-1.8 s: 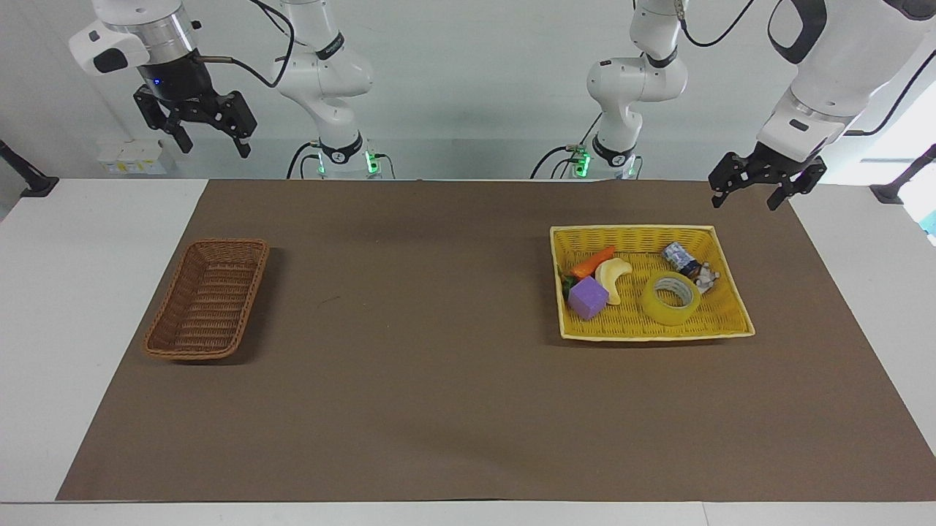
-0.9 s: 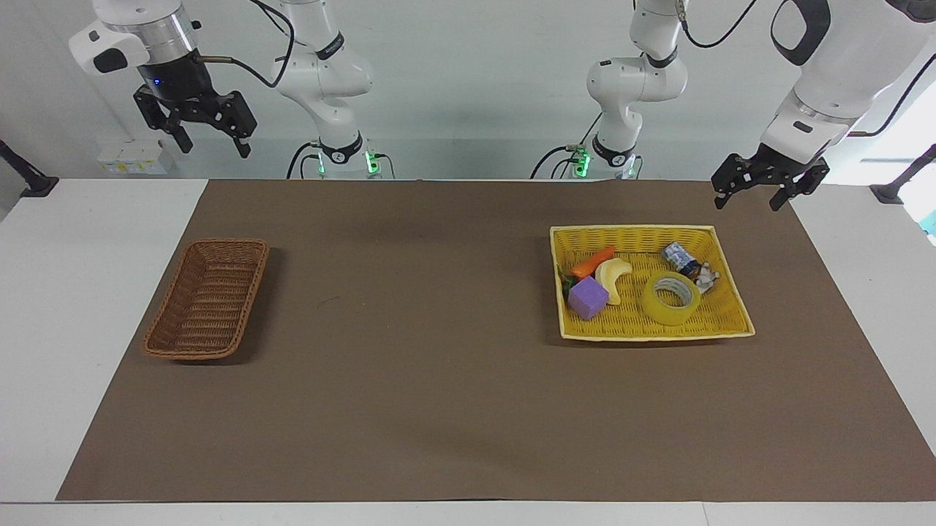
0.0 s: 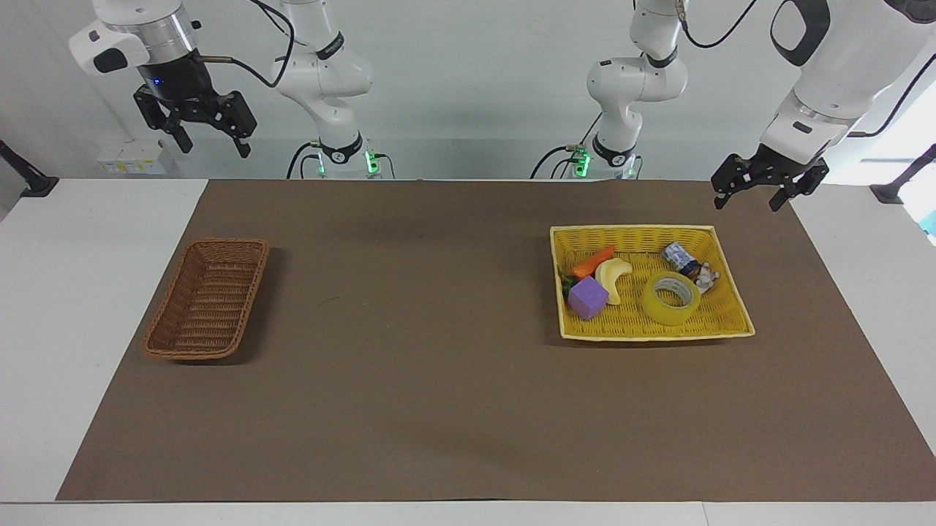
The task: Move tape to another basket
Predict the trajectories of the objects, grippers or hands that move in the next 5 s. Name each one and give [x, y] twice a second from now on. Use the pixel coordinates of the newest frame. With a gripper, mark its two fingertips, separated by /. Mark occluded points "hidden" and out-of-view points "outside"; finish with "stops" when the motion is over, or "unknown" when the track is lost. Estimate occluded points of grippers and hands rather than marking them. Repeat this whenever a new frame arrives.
yellow tape roll: [670, 298] [670, 298] [670, 298] [670, 298] [670, 298] [670, 298] [670, 298] [669, 302] [669, 301] [682, 286] [628, 275]
robot's left gripper: [721, 206]/[772, 207] [720, 206]/[771, 207] [720, 206]/[771, 207] [718, 209]/[768, 210] [717, 249]/[763, 249] [699, 278]/[743, 280] [681, 299]/[722, 301] [680, 308]/[705, 309] [685, 307]/[695, 308] [700, 288]/[710, 289] [667, 280]/[676, 280]
robot's right gripper: [190, 149]/[244, 153] [190, 149]/[244, 153] [190, 149]/[244, 153] [190, 149]/[244, 153] [190, 149]/[244, 153] [190, 149]/[244, 153] [189, 149]/[244, 153] [187, 152]/[242, 157] [188, 153]/[243, 157] [197, 157]/[251, 160] [252, 171]/[306, 167]

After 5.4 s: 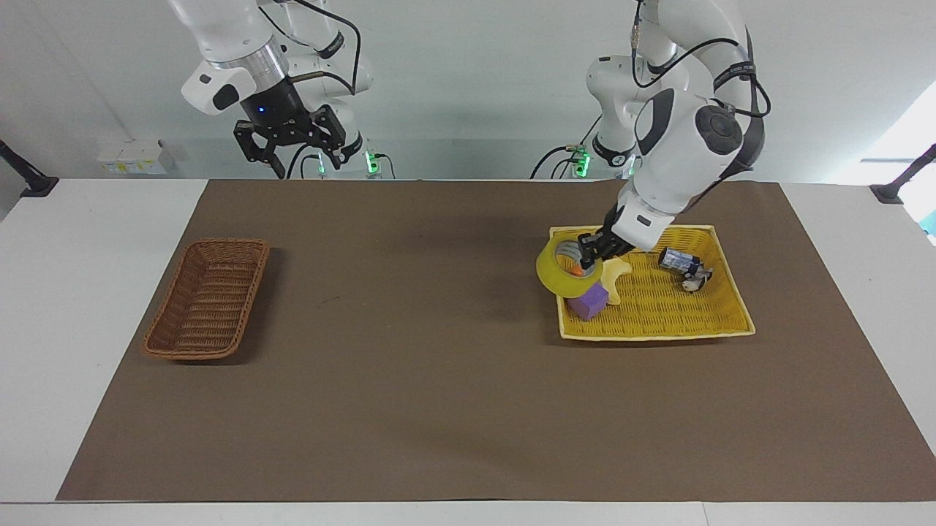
yellow tape roll: [567, 267] [496, 248] [469, 241] [462, 235] [452, 229] [452, 229] [442, 247] [383, 263] [304, 272] [229, 280] [185, 289]
robot's left gripper: [585, 267]/[594, 266] [509, 249]/[518, 248] [482, 242]/[490, 241] [476, 238]/[484, 237] [466, 231]/[474, 231] [466, 232]/[475, 232] [458, 220]/[482, 221] [513, 227]/[547, 224] [596, 253]/[633, 248] [700, 246]/[745, 244] [718, 210]/[771, 210]
robot's right gripper: [285, 175]/[336, 166] [355, 232]/[397, 220] [400, 237]/[440, 223] [398, 240]/[432, 223] [418, 238]/[453, 222] [426, 237]/[449, 226] [421, 241]/[443, 232] [362, 255]/[382, 246] [286, 263]/[306, 254] [203, 268]/[226, 258] [159, 281]/[187, 269]

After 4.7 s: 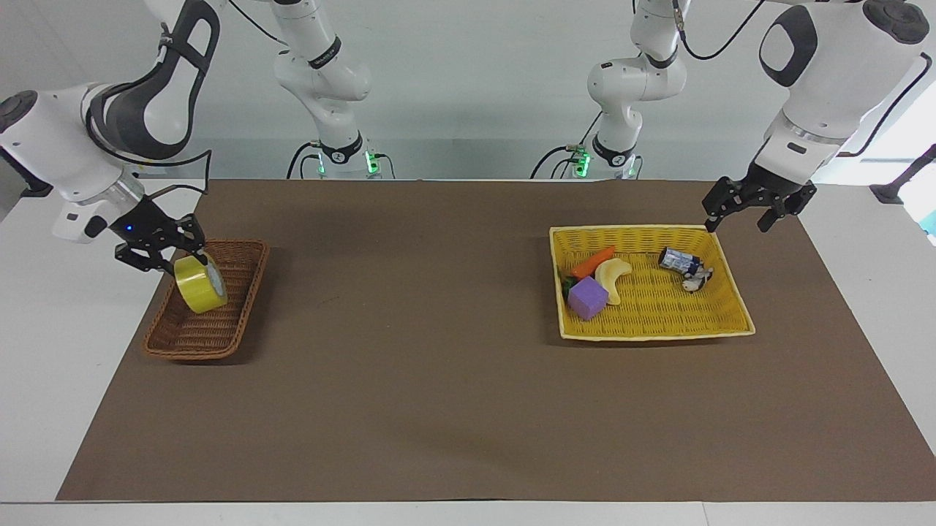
yellow tape roll: [200, 283] [177, 293] [179, 303] [187, 307] stops
robot's left gripper: [711, 230]/[760, 229] [719, 207]/[771, 207] stops
robot's right gripper: [180, 274]/[205, 262] [155, 284]/[183, 271] [161, 297]/[188, 283] [169, 297]/[196, 282] [166, 292]/[209, 268] [160, 291]/[208, 270] [192, 285]/[243, 272] [231, 256]/[281, 254] [222, 194]/[275, 195] [203, 150]/[257, 152] [212, 143]/[265, 146]

